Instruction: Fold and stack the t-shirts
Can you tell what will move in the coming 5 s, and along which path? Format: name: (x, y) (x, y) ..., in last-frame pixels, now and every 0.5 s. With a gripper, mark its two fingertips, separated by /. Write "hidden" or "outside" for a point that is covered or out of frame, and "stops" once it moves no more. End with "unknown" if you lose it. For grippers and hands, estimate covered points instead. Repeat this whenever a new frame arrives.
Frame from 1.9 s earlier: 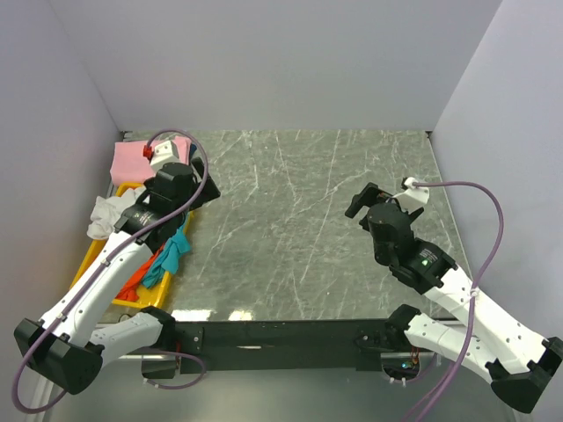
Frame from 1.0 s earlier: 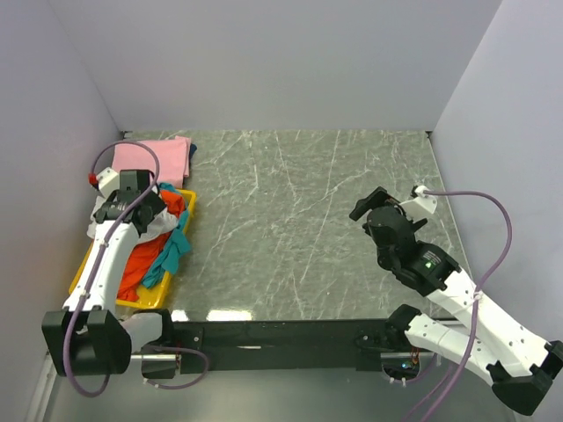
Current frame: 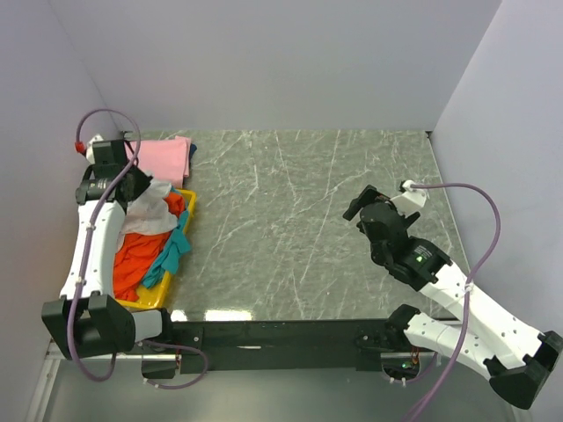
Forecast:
white t-shirt: (138, 208) (201, 181) (272, 199) (298, 209) (298, 209) (298, 209) (301, 200) (315, 144) (284, 212) (282, 216) (282, 216)
robot's left gripper: (146, 183)/(146, 183) (222, 140)/(222, 140) (235, 163)/(260, 150) (198, 204)/(226, 189) (243, 181)/(268, 172) (263, 193)/(285, 187) (282, 195)/(283, 194) (276, 122)/(276, 122) (217, 197)/(240, 190) (231, 213)/(252, 206) (233, 216)/(251, 211)
robot's right gripper: (355, 201)/(382, 216) (354, 200)/(381, 214) (356, 201)/(384, 215) (345, 204)/(372, 217) (331, 215)/(350, 223) (327, 215)/(344, 221) (337, 222)/(337, 222) (363, 141)/(363, 141) (359, 227)/(374, 233) (353, 215)/(365, 221) (352, 209)/(362, 214)

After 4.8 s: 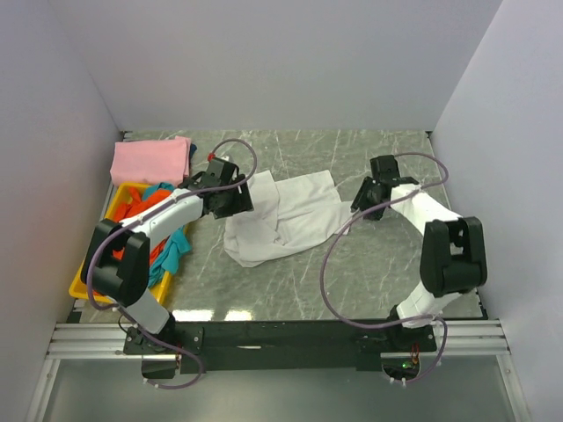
white t-shirt: (282, 216) (282, 216) (282, 216) (282, 216) (282, 216) (283, 216) (295, 181) (295, 176) (286, 204) stops
robot's left gripper: (233, 214)/(252, 208) (233, 217)/(251, 212) (232, 218)/(251, 213) (234, 218)/(251, 214) (242, 213)/(257, 209) (256, 220)/(257, 219) (249, 163)/(249, 163) (213, 151)/(223, 149) (218, 218)/(229, 214) (219, 234)/(229, 231) (218, 247)/(227, 245)
robot's right gripper: (353, 211)/(363, 216) (358, 205)/(366, 209) (357, 204)/(362, 207) (357, 203)/(357, 203) (362, 207)/(362, 207) (364, 208)/(364, 208) (389, 176)/(389, 176) (405, 165)/(405, 165) (377, 238)/(377, 238) (377, 228)/(377, 228) (377, 229)/(377, 229)

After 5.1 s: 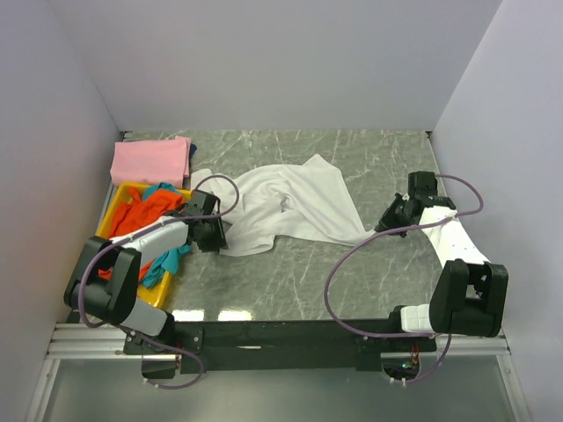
white t-shirt: (286, 204) (286, 198) (317, 160) (315, 172) (314, 142) (303, 122) (306, 172) (312, 245) stops
robot's left gripper: (220, 249)/(227, 246) (230, 193)/(230, 193) (205, 91)/(205, 91) (210, 61)/(210, 61) (227, 66)/(227, 66) (138, 45)/(138, 45) (172, 25)/(172, 25) (245, 145)/(264, 136) (250, 174)/(269, 164) (259, 210)/(279, 201) (260, 208)/(280, 198)
robot's right gripper: (377, 229)/(377, 229) (385, 200)/(385, 200) (445, 120)/(445, 120) (438, 106)/(438, 106) (431, 88)/(431, 88) (496, 73)/(496, 73) (493, 78)/(493, 78) (400, 153)/(413, 160) (390, 168)/(405, 177) (374, 208)/(388, 218) (368, 216)/(381, 224)

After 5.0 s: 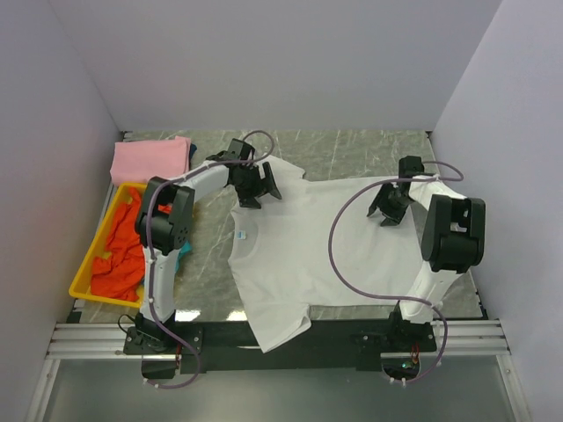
white t-shirt: (313, 245) (310, 225) (305, 214) (302, 209) stops
robot's left gripper: (260, 207)/(279, 198) (256, 186)/(274, 177) (253, 172)/(270, 163) (249, 167)/(266, 159) (228, 164)/(249, 160) (220, 262)/(234, 257) (226, 286)/(238, 283) (233, 291)/(239, 289) (242, 288)/(242, 288) (235, 286)/(235, 286) (234, 285)/(234, 285)
robot's right gripper: (368, 216)/(380, 224) (363, 204)/(375, 212) (358, 191)/(370, 199) (355, 183)/(367, 190) (362, 194)/(375, 202) (360, 213)/(373, 221) (360, 216)/(372, 224) (361, 220)/(373, 228) (379, 244)/(391, 254) (398, 261)/(406, 269) (399, 266)/(405, 271)

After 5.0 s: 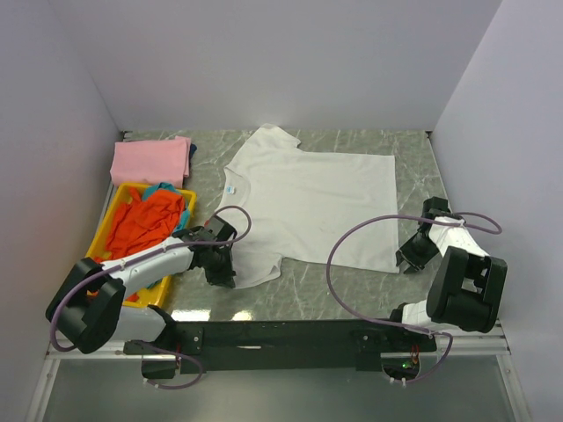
white t-shirt: (302, 209) (302, 209) (301, 210) (299, 214) (299, 213) (299, 203) (299, 197) stops
robot's left gripper: (234, 285)/(234, 285) (234, 285)/(234, 285) (231, 285)/(231, 285) (223, 287)/(223, 287) (229, 266)/(229, 266) (234, 216)/(234, 216) (245, 182)/(245, 182) (246, 171)/(246, 171) (241, 170)/(241, 170) (231, 169)/(253, 164) (239, 197)/(258, 190)
robot's right gripper: (399, 265)/(405, 271) (393, 270)/(398, 276) (394, 272)/(394, 272) (391, 276)/(391, 276) (388, 272)/(388, 272) (388, 251)/(388, 251) (388, 231)/(388, 231) (389, 220)/(389, 220) (389, 219)/(389, 219) (385, 197)/(393, 202) (363, 212)/(371, 217)

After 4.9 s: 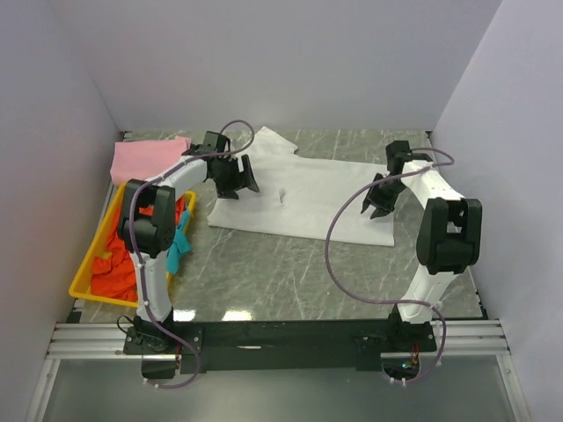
white t-shirt: (299, 194) (299, 194) (299, 206) (298, 218) (298, 228) (298, 228) (298, 229) (299, 240) (299, 251) stops
robot's left gripper: (239, 197)/(258, 190) (239, 204)/(258, 197) (234, 216)/(253, 209) (235, 236)/(256, 231) (234, 230)/(256, 225) (241, 222)/(263, 217) (239, 231)/(261, 226) (241, 240)/(263, 236) (238, 253)/(260, 248) (241, 229)/(266, 225) (242, 210)/(266, 205)
robot's right gripper: (363, 212)/(371, 217) (359, 226)/(366, 229) (361, 239)/(368, 242) (364, 257)/(371, 261) (367, 233)/(374, 237) (362, 230)/(368, 234) (363, 242)/(369, 246) (367, 260)/(374, 263) (369, 268)/(376, 272) (375, 233)/(382, 236) (389, 213)/(395, 217)

